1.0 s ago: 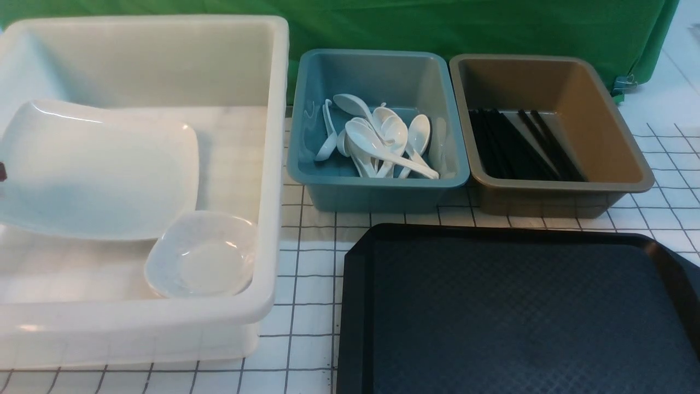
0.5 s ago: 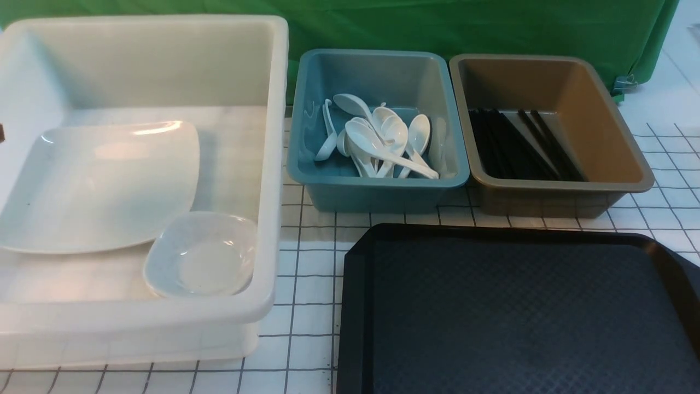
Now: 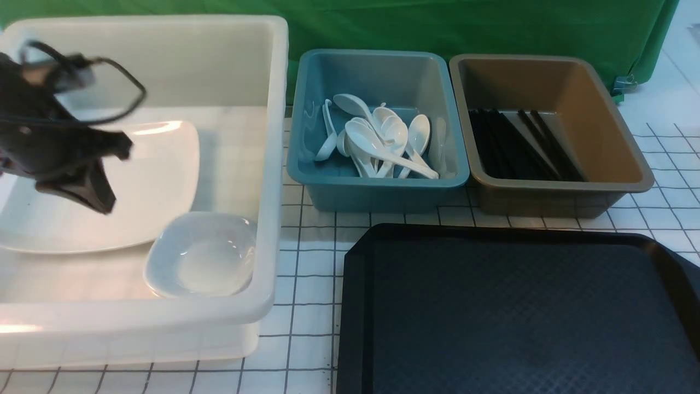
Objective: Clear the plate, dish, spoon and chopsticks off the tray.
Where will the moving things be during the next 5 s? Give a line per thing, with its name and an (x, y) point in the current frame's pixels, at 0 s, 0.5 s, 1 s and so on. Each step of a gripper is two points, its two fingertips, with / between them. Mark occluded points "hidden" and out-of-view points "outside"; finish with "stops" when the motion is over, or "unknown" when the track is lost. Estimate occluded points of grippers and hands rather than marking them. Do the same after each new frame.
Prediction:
small white dish: (202, 255) (202, 255) (217, 257) (226, 258) stops
large white plastic tub: (133, 188) (133, 188) (142, 190) (148, 190) stops
robot's left gripper: (109, 203)/(109, 203) (136, 241)/(136, 241) (161, 271)/(162, 271) (154, 247)/(155, 247) (97, 196)/(98, 196) (66, 145)/(67, 145) (66, 143)/(67, 144) (66, 143)/(67, 143) (65, 142)/(67, 142) (65, 142)/(67, 142) (63, 149)/(65, 149)

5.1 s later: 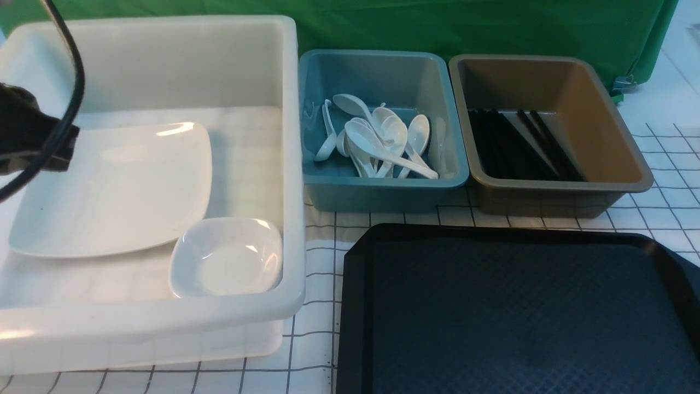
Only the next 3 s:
robot's left gripper: (59, 151)/(60, 152) (76, 228)/(78, 228) (24, 278)/(26, 278) outside (12, 340)/(14, 340) (16, 348)/(18, 348) (16, 348)/(18, 348)

